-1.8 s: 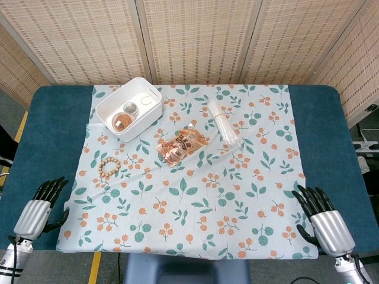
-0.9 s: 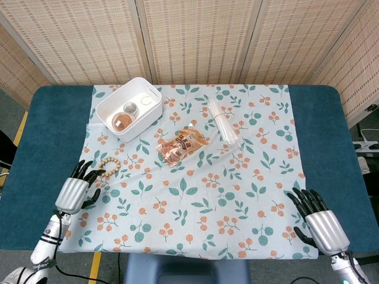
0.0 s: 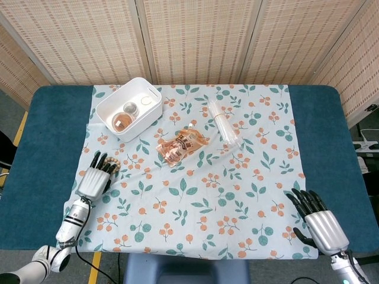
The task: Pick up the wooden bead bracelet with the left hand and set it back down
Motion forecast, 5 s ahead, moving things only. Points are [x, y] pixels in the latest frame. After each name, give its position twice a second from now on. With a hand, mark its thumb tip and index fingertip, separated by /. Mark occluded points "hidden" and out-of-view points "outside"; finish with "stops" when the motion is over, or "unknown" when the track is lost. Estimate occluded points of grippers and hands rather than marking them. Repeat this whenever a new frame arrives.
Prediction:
wooden bead bracelet: [110, 167] [108, 167] [108, 167] [105, 169] [101, 169] [97, 170] [93, 166] [78, 147] [63, 140] [69, 143] [72, 147]
left robot hand: [110, 180]/[116, 165] [107, 180]/[111, 167] [107, 178]/[111, 167] [106, 176]/[110, 167] [103, 174]/[106, 166] [99, 173]/[101, 166] [92, 172]/[96, 165] [75, 149]/[81, 150] [61, 137]/[69, 143] [54, 135]/[71, 144] [71, 144]/[78, 153]

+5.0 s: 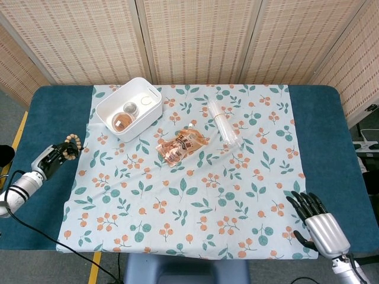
wooden bead bracelet: [72, 147] [72, 147] [73, 148] [74, 148] [77, 148] [81, 148] [84, 150] [84, 152] [83, 152] [87, 153] [90, 153]
left robot hand: [71, 144]/[78, 153] [64, 142]/[77, 152] [67, 143]/[78, 154] [70, 145]/[79, 155] [72, 144]/[85, 148] [76, 144]/[90, 144] [79, 146]/[89, 153] [78, 148]/[87, 156] [77, 148]/[86, 157] [80, 149]/[94, 157] [84, 149]/[98, 159]

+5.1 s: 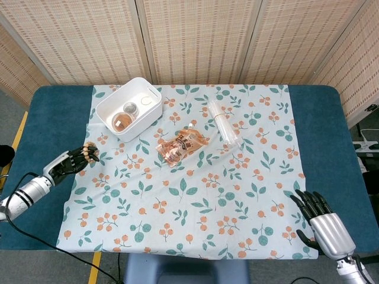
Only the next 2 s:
wooden bead bracelet: [90, 153] [100, 167] [115, 179] [118, 182] [118, 182]
left robot hand: [85, 149]/[98, 160] [96, 173]/[105, 171] [106, 190]/[112, 180] [95, 183]/[100, 160] [72, 192]/[74, 164]

